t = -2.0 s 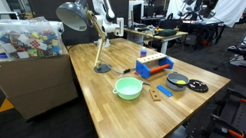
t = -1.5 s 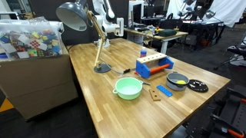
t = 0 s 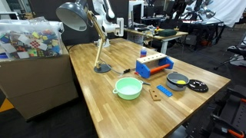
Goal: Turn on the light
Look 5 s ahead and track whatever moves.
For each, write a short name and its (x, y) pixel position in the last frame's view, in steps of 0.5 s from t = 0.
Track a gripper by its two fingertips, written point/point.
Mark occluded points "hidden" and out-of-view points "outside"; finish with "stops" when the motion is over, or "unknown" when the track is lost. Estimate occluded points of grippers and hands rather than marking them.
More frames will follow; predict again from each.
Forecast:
gripper: (175, 21)/(167, 23) (161, 25)/(153, 28) (149, 31)/(140, 35) (149, 31)/(140, 35) (141, 33)/(132, 38) (135, 39)/(125, 45) (133, 39)/(124, 46) (133, 40)/(124, 47) (130, 45)/(121, 51) (129, 48)/(119, 55) (129, 48)/(119, 55)

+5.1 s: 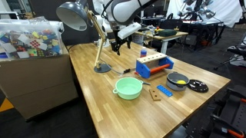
gripper: (128, 48)/(119, 55) (128, 49)/(119, 55) (130, 54)/(121, 60) (130, 55)/(121, 60) (130, 55)/(121, 60) (129, 59)/(121, 64) (127, 64)/(123, 67) (128, 68)/(128, 68) (128, 68)/(128, 68) (128, 69)/(128, 69) (125, 67)/(125, 67)

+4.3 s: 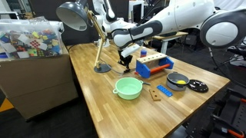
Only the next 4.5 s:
gripper: (128, 68)/(128, 68) (126, 67)/(126, 67) (126, 69)/(126, 69) (126, 69)/(126, 69) (123, 65)/(122, 65) (118, 60)/(118, 60) (117, 53)/(117, 53) (118, 49)/(118, 50) (119, 46)/(118, 46) (121, 45)/(118, 47)

